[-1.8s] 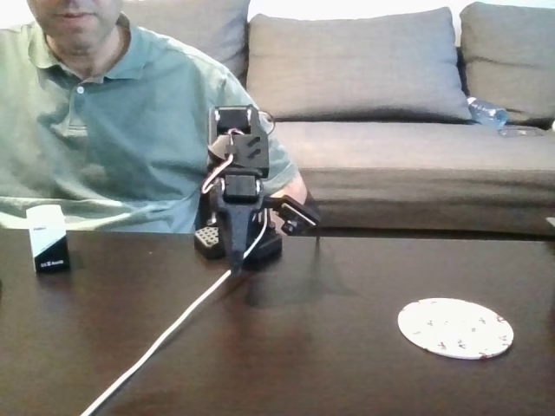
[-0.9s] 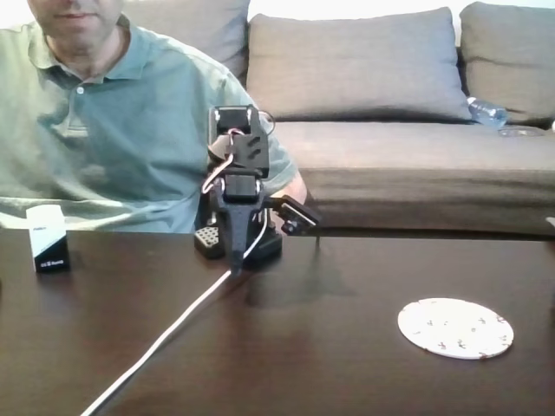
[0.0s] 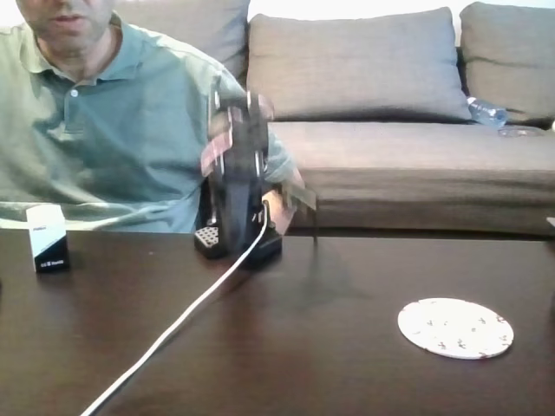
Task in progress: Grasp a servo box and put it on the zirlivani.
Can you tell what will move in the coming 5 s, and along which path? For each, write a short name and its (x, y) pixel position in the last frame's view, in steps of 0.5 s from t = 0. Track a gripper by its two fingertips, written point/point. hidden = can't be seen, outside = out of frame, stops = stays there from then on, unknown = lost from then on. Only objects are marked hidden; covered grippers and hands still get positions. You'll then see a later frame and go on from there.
white and black servo box: (49, 238) (49, 238) (49, 238) (49, 238) (49, 238) (49, 238) (49, 238) (50, 239) (50, 239) (58, 238) (60, 156)
gripper: (234, 255)/(235, 253) (171, 83)/(153, 42) (63, 107)/(21, 84) (90, 162)/(49, 162) (88, 189)/(48, 198) (57, 195)/(10, 202) (66, 204)/(21, 216) (68, 214)/(23, 228) (66, 231)/(21, 244) (72, 245)/(48, 254) (58, 173)/(29, 172)

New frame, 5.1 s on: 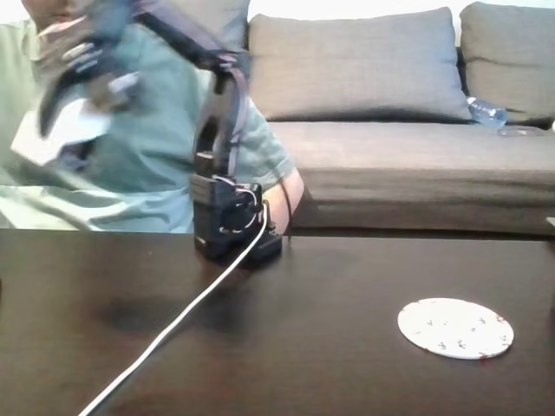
white and black servo box: (60, 135) (261, 170) (369, 211) (417, 256) (448, 285) (452, 291) (457, 296) (463, 296) (468, 297) stops
gripper: (67, 155)/(39, 149) (285, 170)/(288, 165) (388, 248)/(409, 255) (434, 273)/(460, 283) (435, 288)/(461, 300) (438, 302)/(464, 315) (447, 289)/(503, 310) (463, 276)/(523, 291) (464, 179)/(523, 168) (278, 167)/(280, 166) (231, 156)/(231, 156)

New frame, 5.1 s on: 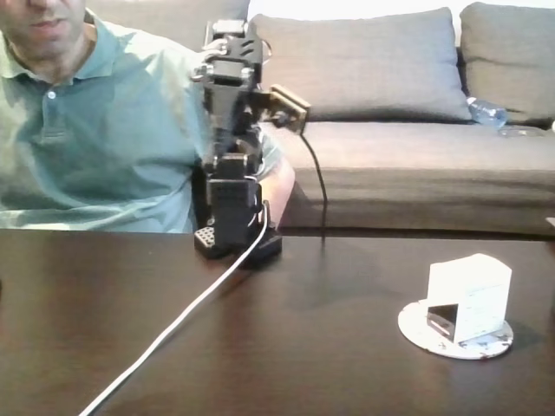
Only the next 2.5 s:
gripper: (218, 161)/(218, 161) (216, 266)/(216, 266) (232, 273)/(232, 272) stops

